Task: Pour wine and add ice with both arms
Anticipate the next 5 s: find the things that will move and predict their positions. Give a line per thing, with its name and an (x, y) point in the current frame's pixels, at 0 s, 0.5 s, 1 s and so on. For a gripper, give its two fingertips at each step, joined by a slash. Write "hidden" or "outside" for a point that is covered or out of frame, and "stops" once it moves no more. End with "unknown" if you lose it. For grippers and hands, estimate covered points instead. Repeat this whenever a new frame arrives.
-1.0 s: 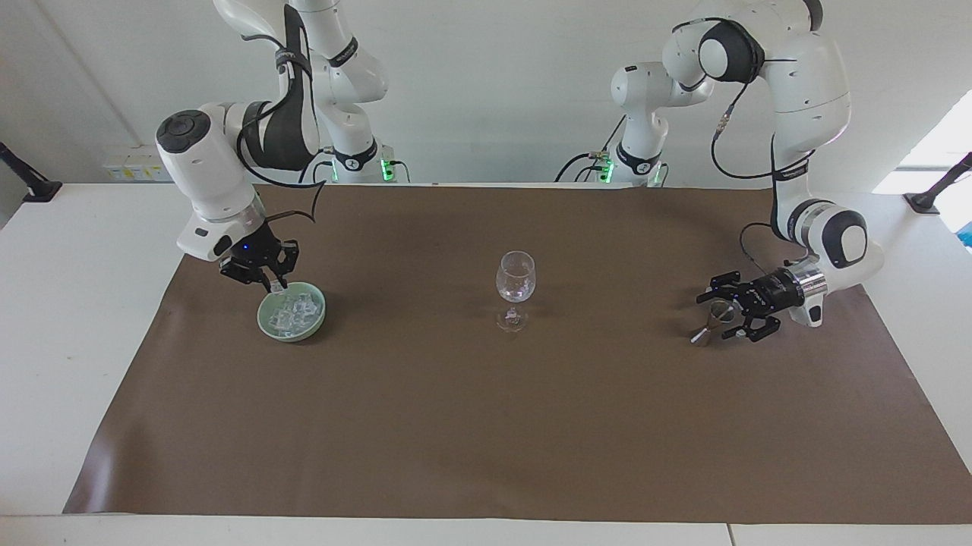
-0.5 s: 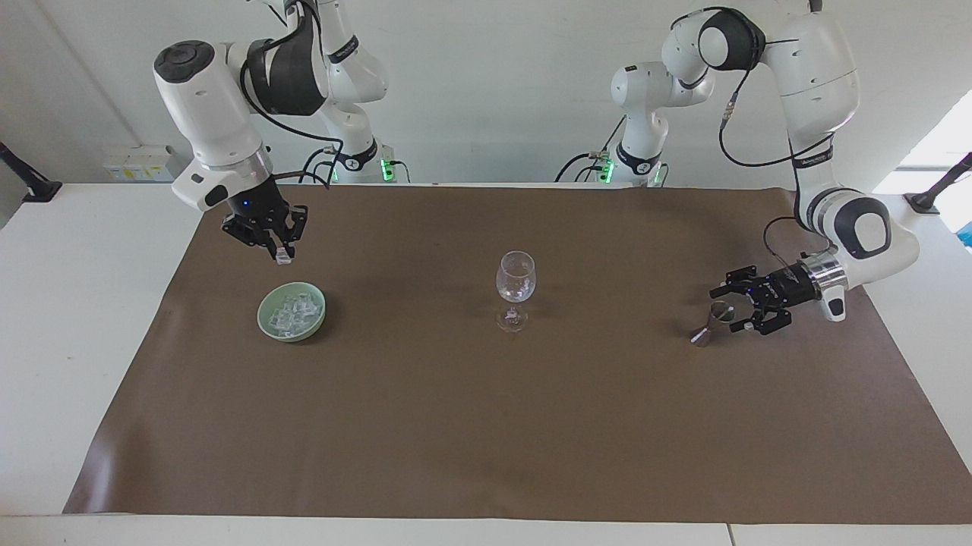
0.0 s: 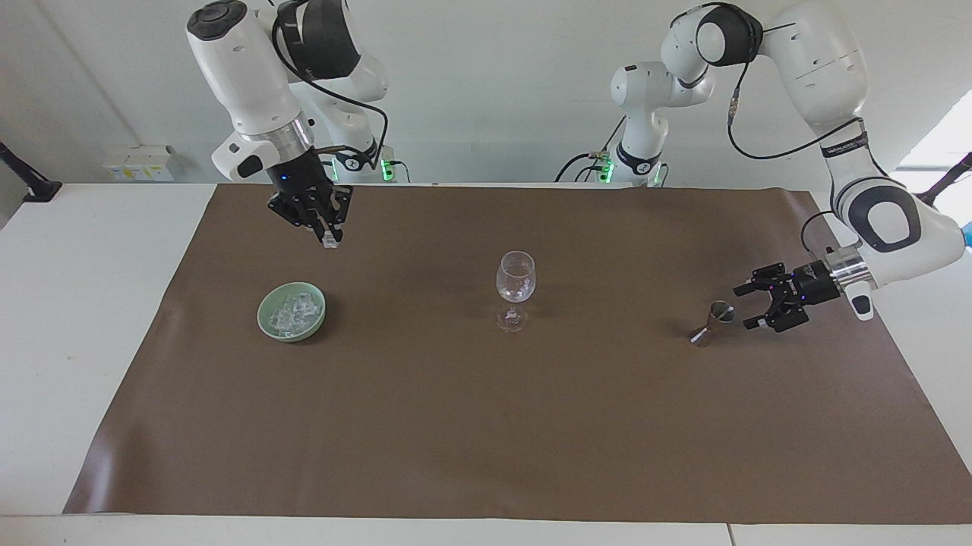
clear ice cube: (330, 240) (410, 237) (472, 240) (506, 253) (512, 254) (515, 255) (516, 259) (516, 284) stops
robot's left gripper: (746, 325)/(737, 295) (780, 312)/(778, 284) (774, 291)/(795, 271) (760, 274)/(796, 259) (786, 251)/(834, 243) (786, 231)/(837, 226) (766, 203)/(817, 200) (753, 203)/(804, 200) stops
robot's right gripper: (323, 240)/(336, 239) (404, 237)/(415, 236) (471, 241)/(483, 240) (503, 253)/(514, 252) (512, 254)/(523, 253) (511, 256)/(522, 255) (511, 256)/(523, 255) (498, 254)/(535, 251) (477, 258)/(524, 254) (391, 260)/(438, 265) (334, 244)/(382, 252)

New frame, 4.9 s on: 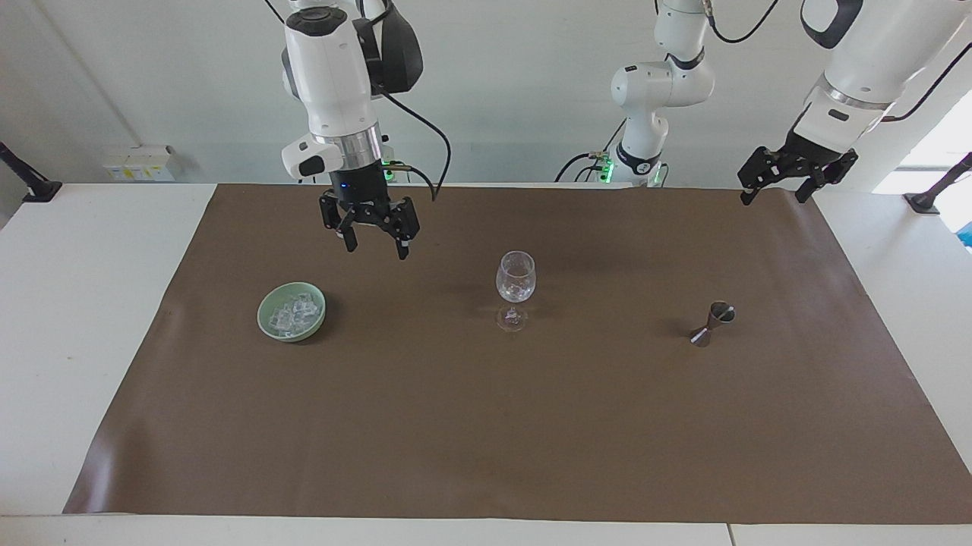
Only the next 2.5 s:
robot's right gripper: (351, 249)/(398, 256) (291, 240)/(339, 249) (241, 205)/(293, 213) (215, 193)/(266, 201) (217, 182)/(269, 190) (224, 178)/(276, 184)

